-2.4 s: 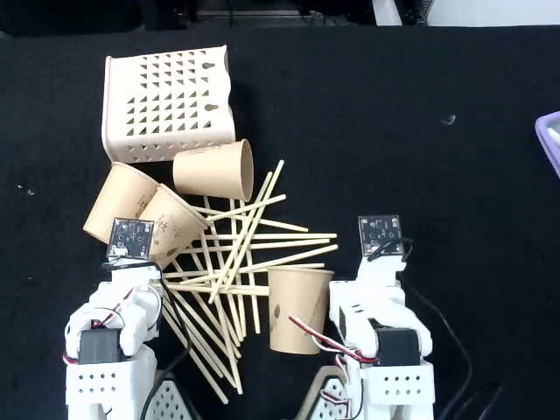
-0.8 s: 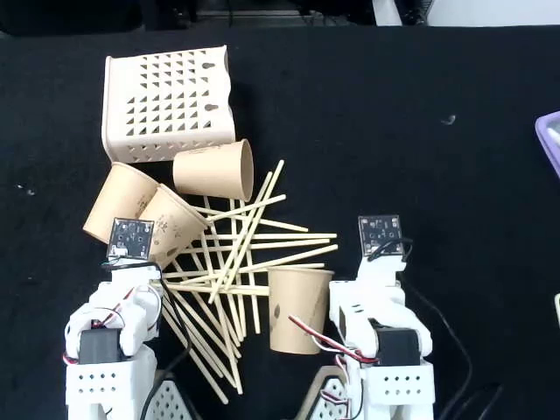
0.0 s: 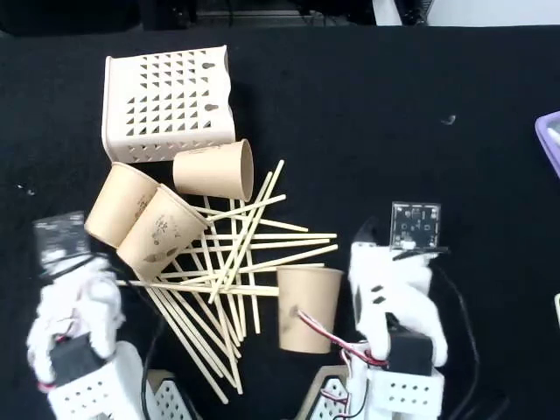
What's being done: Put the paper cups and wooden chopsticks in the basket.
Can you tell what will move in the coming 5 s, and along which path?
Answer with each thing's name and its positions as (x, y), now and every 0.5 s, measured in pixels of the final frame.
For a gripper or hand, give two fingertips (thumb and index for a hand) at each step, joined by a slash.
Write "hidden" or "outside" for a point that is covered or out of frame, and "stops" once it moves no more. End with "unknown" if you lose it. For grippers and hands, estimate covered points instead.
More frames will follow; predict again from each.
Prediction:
beige plastic basket: (168, 105) (168, 105) (168, 105) (124, 98) (80, 90) (62, 88) (61, 89) (61, 89) (59, 91) (156, 72) (194, 94)
brown paper cup: (215, 171) (215, 171) (215, 171) (216, 167) (217, 163) (218, 154) (219, 149) stops
brown paper cup: (308, 308) (330, 306) stops
left gripper: (86, 278)/(100, 275) (0, 212)/(34, 179) (39, 150)/(80, 133) (40, 137)/(68, 125) (42, 124)/(56, 117) outside outside (40, 84)/(54, 60) (59, 94)/(65, 86) (128, 81)/(135, 82) (162, 108)/(167, 114)
right gripper: (372, 219)/(392, 222) (386, 184)/(424, 173) (329, 124)/(364, 124) (332, 136)/(365, 137) (335, 148)/(365, 150) (336, 152)/(366, 156) stops

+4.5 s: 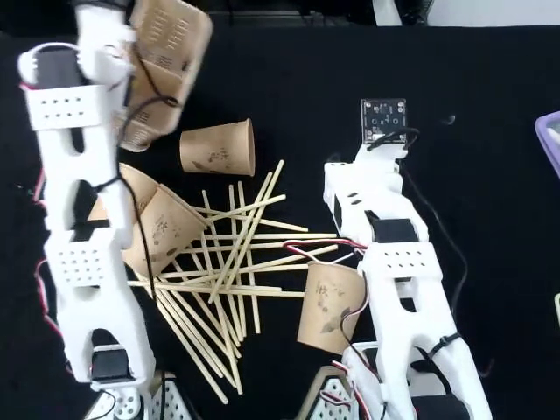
beige plastic basket: (156, 72) (194, 94) (219, 132) (205, 115) (196, 108) (203, 136) (211, 161) (206, 152) (203, 139) (204, 120) (204, 119)
brown paper cup: (219, 150) (219, 150) (249, 175) (244, 163) (242, 160) (251, 199) (260, 231) (264, 216) (266, 204) (265, 198) (264, 199)
wooden chopstick: (254, 225) (254, 225) (260, 227) (260, 227) (260, 227) (283, 238) (307, 248) (312, 248) stops
wooden chopstick: (241, 237) (241, 237) (241, 236) (241, 236) (241, 236) (240, 271) (239, 302) (238, 292) (237, 284) (237, 279) (235, 273)
wooden chopstick: (219, 216) (219, 216) (219, 216) (219, 216) (219, 216) (221, 235) (225, 252) (226, 245) (227, 241) stops
left gripper: (128, 81)/(135, 82) (162, 108)/(167, 114) (175, 133)/(181, 137) (155, 132)/(163, 132) (144, 125)/(153, 123) (151, 133)/(159, 134) (157, 146)/(165, 149) (151, 146)/(160, 148) (145, 132)/(160, 131) (140, 95)/(166, 91) (91, 107)/(117, 102)
right gripper: (336, 155)/(366, 158) (336, 155)/(366, 158) (336, 155)/(366, 158) (336, 155)/(366, 158) (336, 155)/(366, 158) (336, 155)/(366, 158) (336, 155)/(366, 158) (336, 155)/(366, 158) (336, 155)/(366, 158) (336, 155)/(366, 158) (299, 183)/(328, 176)

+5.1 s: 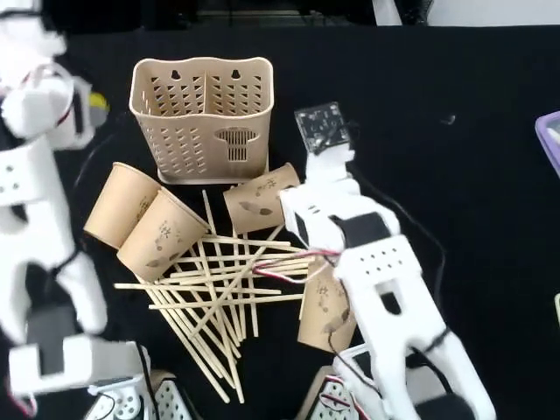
brown paper cup: (264, 199) (248, 201) (252, 204) (284, 211) (325, 156) (338, 108) (333, 85) (331, 78) stops
brown paper cup: (163, 234) (161, 234) (157, 236) (148, 239) stops
wooden chopstick: (227, 241) (227, 240) (224, 239) (215, 239) stops
left gripper: (80, 110)/(107, 105) (93, 176)/(118, 171) (102, 213)/(123, 208) (109, 208)/(120, 201) stops
right gripper: (291, 189)/(320, 180) (274, 194)/(297, 187) (272, 199)/(289, 193) (292, 201)/(304, 199) (341, 166)/(352, 165) (354, 120)/(364, 120) (346, 90)/(357, 91) (344, 82)/(357, 83) (346, 82)/(361, 80) (331, 54)/(351, 54) (323, 44)/(348, 46)
human hand on the right: outside outside outside outside outside outside (357, 389)/(322, 360) (357, 379)/(317, 353) (369, 381)/(340, 348) (345, 355)/(322, 320) (343, 357)/(325, 335)

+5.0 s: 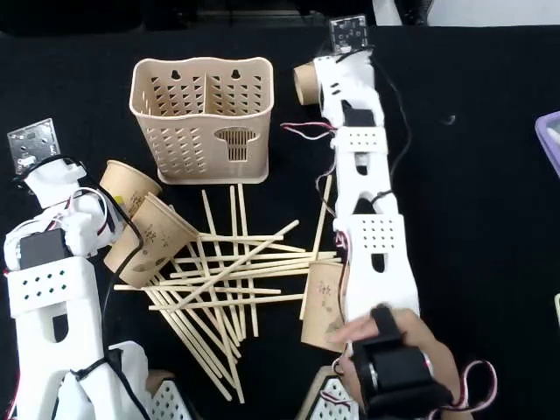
brown paper cup: (329, 78) (334, 98) (336, 117) (337, 135) (340, 158) (340, 158) (340, 158) (340, 158) (342, 157) (362, 142) (380, 128)
right gripper: (324, 45)/(348, 47) (336, 83)/(360, 81) (344, 86)/(369, 83) (345, 109)/(369, 106) (371, 115)/(392, 114) (390, 114)/(413, 114) (381, 142)/(405, 138) (367, 168)/(391, 162) (354, 162)/(375, 157) (361, 157)/(383, 150) (369, 152)/(391, 142)
human hand on the right: (345, 359)/(327, 339) outside (378, 418)/(357, 414) outside outside outside outside outside outside outside outside

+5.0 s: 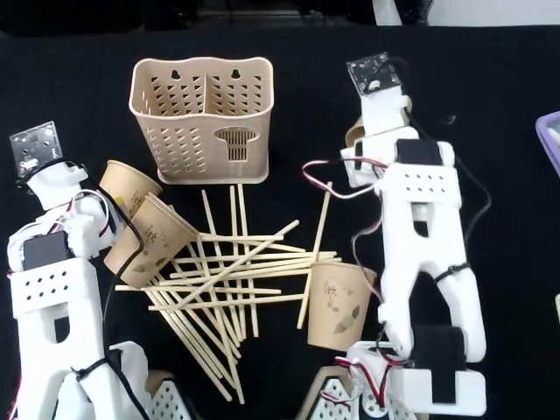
brown paper cup: (381, 128) (378, 124) (376, 122) (375, 135) (383, 147) (341, 106) (276, 77) (242, 81) (237, 86) (235, 94) (235, 94)
right gripper: (367, 152)/(390, 144) (383, 144)/(406, 123) (390, 131)/(411, 105) (393, 143)/(410, 124) (402, 144)/(417, 135) (363, 94)/(378, 89) (299, 67)/(313, 59) (263, 72)/(276, 64) (267, 73)/(283, 63) (285, 66)/(310, 54) (362, 186)/(383, 165)

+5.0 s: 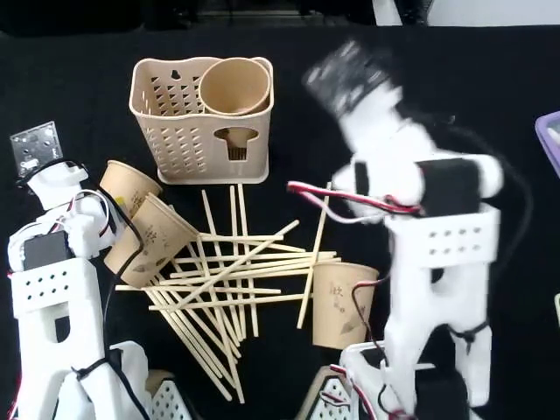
brown paper cup: (342, 304) (342, 304) (338, 308) (337, 308) (335, 309) (333, 309) (322, 256) (305, 165) (288, 75) (258, 65) (252, 64)
wooden chopstick: (315, 255) (315, 255) (312, 254) (313, 254) (316, 255) (319, 257) (322, 256) (325, 253) (328, 250) stops
right gripper: (362, 186)/(383, 165) (352, 276)/(352, 250) (347, 288)/(341, 261) (346, 286)/(341, 261) (342, 284)/(338, 264) (339, 281)/(336, 267) (328, 239)/(327, 227) (313, 171)/(315, 160) (297, 103)/(302, 92) (262, 91)/(267, 80) (251, 88)/(258, 78)

